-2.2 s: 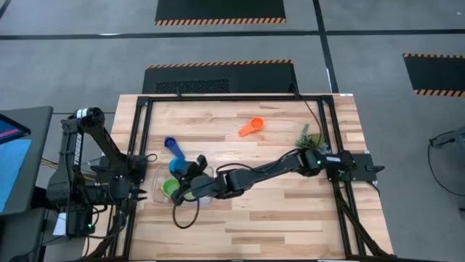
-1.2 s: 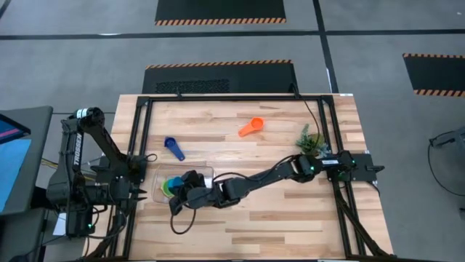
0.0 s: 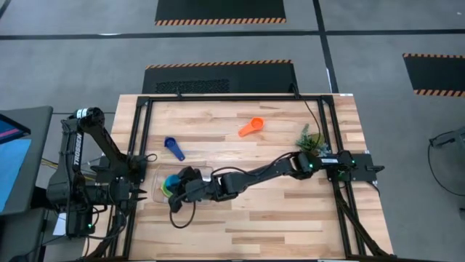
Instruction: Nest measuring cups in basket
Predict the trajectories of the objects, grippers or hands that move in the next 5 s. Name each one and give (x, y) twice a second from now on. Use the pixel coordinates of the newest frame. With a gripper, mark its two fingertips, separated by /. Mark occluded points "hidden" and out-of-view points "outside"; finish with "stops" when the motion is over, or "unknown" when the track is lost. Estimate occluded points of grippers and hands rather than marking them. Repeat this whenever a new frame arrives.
robot's left gripper: (147, 193)/(147, 197) (147, 193)/(147, 197) (147, 193)/(147, 197) (147, 193)/(147, 197) (147, 193)/(147, 197) (148, 193)/(147, 197) (147, 193)/(147, 197) (147, 193)/(147, 197) (147, 193)/(147, 197) (153, 187)/(154, 191) (179, 169)/(180, 170)
robot's right gripper: (166, 188)/(167, 187) (166, 187)/(167, 185) (168, 187)/(168, 185) (167, 185)/(168, 183) (166, 187)/(168, 183) (163, 186)/(165, 182) (176, 187)/(179, 183) (182, 179)/(183, 179) (187, 185)/(187, 185) (194, 181)/(194, 181) (224, 149)/(224, 149)

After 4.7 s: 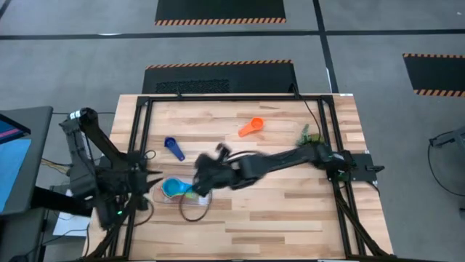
robot's left gripper: (163, 174)/(164, 178) (194, 171)/(194, 171) (192, 181)/(192, 181) (194, 182)/(194, 182) (192, 182)/(192, 182) (188, 188)/(188, 188) (189, 185)/(189, 185) (177, 184)/(177, 184) (188, 217)/(188, 217) (199, 217)/(199, 217) (205, 210)/(205, 210)
robot's right gripper: (196, 169)/(196, 169) (234, 146)/(234, 146) (234, 152)/(234, 151) (234, 152)/(234, 151) (234, 153)/(235, 152) (235, 153)/(235, 152) (235, 153)/(235, 152) (239, 154)/(240, 154) (248, 154)/(248, 154) stops

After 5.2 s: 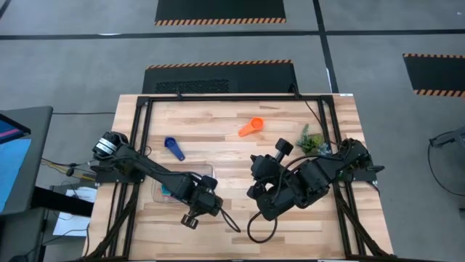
orange measuring cup: (252, 127) (252, 127) (252, 127) (252, 127) (252, 127) (250, 127) (240, 132) (238, 134) (214, 147) (207, 150) (206, 150)
robot's left gripper: (206, 207)/(206, 207) (198, 203)/(198, 203) (182, 166)/(182, 166) (185, 134)/(185, 134) (188, 126)/(188, 126) (189, 127)/(189, 127) (189, 127)/(189, 127) (189, 129)/(189, 129) (189, 128)/(189, 128) (185, 129)/(185, 129) (184, 138)/(184, 138)
robot's right gripper: (250, 156)/(251, 156) (247, 138)/(247, 137) (248, 106)/(249, 105) (261, 108)/(261, 108) (254, 118)/(254, 118) (262, 118)/(262, 118) (250, 135)/(250, 135) (251, 126)/(251, 126) (238, 138)/(238, 138) (234, 142)/(234, 142) (255, 127)/(255, 126)

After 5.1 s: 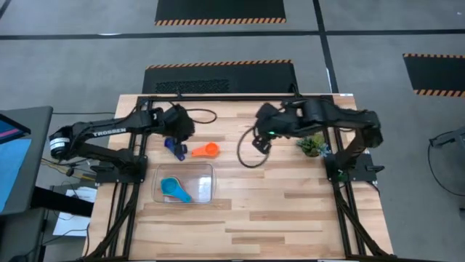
robot's left gripper: (191, 135)/(191, 135) (204, 141)/(203, 143) (216, 140)/(212, 147) (217, 142)/(213, 148) (217, 139)/(217, 139) (202, 133)/(202, 133) (183, 163)/(183, 163) (171, 180)/(171, 180) (161, 182)/(161, 182) (161, 182)/(161, 182) (158, 185)/(159, 185)
robot's right gripper: (259, 127)/(259, 126) (272, 133)/(273, 132) (272, 143)/(273, 142) (273, 150)/(274, 149) (273, 146)/(273, 145) (274, 153)/(274, 152) (280, 176)/(280, 175) (286, 185)/(286, 184) (291, 191)/(291, 190) (288, 186)/(288, 185) (288, 186)/(288, 185)

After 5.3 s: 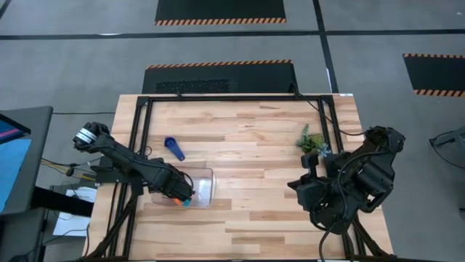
dark blue measuring cup: (174, 148) (174, 148) (174, 148) (174, 148) (174, 148) (174, 148) (162, 150) (160, 151) (161, 151) (161, 151) (165, 148)
robot's left gripper: (157, 186)/(158, 186) (157, 185)/(160, 185) (179, 141)/(182, 143) (170, 126)/(172, 128) (172, 135)/(173, 137) (170, 137)/(171, 139) (171, 139)/(172, 141) (172, 138)/(173, 140) (161, 139)/(162, 141) (156, 136)/(158, 143) (156, 140)/(157, 148)
robot's right gripper: (288, 186)/(288, 185) (288, 186)/(287, 184) (288, 178)/(288, 176) (286, 164)/(287, 163) (282, 144)/(283, 142) (281, 140)/(282, 139) (281, 140)/(282, 139) (281, 141)/(282, 140) (281, 141)/(282, 140) (282, 145)/(283, 144) (282, 145)/(283, 144)

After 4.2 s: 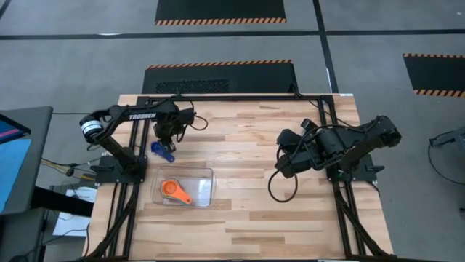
dark blue measuring cup: (161, 151) (161, 151) (168, 146) (177, 140) (185, 152) (178, 182) (176, 191) stops
robot's left gripper: (160, 138)/(162, 142) (156, 137)/(157, 145) (156, 140)/(157, 148) (163, 138)/(163, 138) (177, 143)/(177, 143) (167, 172)/(167, 172) (168, 181)/(168, 181) (167, 180)/(167, 182) (172, 182)/(173, 184) (176, 190)/(176, 192) (176, 162)/(174, 165)
robot's right gripper: (282, 141)/(282, 140) (282, 145)/(283, 144) (282, 145)/(283, 144) (282, 144)/(283, 143) (282, 144)/(282, 143) (282, 144)/(282, 143) (282, 144)/(282, 143) (282, 145)/(282, 144) (282, 148)/(283, 146) (286, 166)/(286, 165) (292, 160)/(292, 159)

